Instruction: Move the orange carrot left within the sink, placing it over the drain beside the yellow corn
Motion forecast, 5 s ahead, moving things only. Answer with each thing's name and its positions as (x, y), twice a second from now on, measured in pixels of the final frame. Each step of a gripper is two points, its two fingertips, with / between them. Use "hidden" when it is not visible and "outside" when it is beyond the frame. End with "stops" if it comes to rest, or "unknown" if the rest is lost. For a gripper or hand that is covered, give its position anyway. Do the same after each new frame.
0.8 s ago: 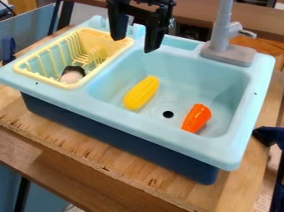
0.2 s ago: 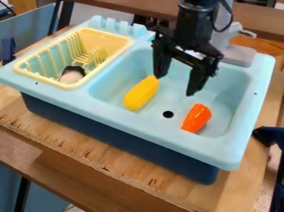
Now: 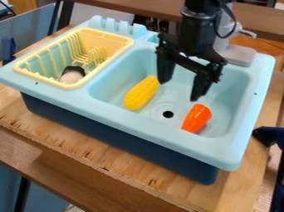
orange toy carrot: (196, 119) (196, 119) (195, 119) (192, 118) (179, 112) (169, 107) (168, 109) (169, 109) stops
black robot gripper: (164, 82)/(194, 100) (167, 102)/(198, 117) (171, 118)/(200, 130) (175, 124)/(198, 133) (167, 117)/(187, 127) (157, 113)/(177, 122) (156, 115)/(174, 123) (152, 102)/(177, 114) (137, 80)/(170, 95) (120, 68)/(154, 86) (113, 67)/(146, 84)

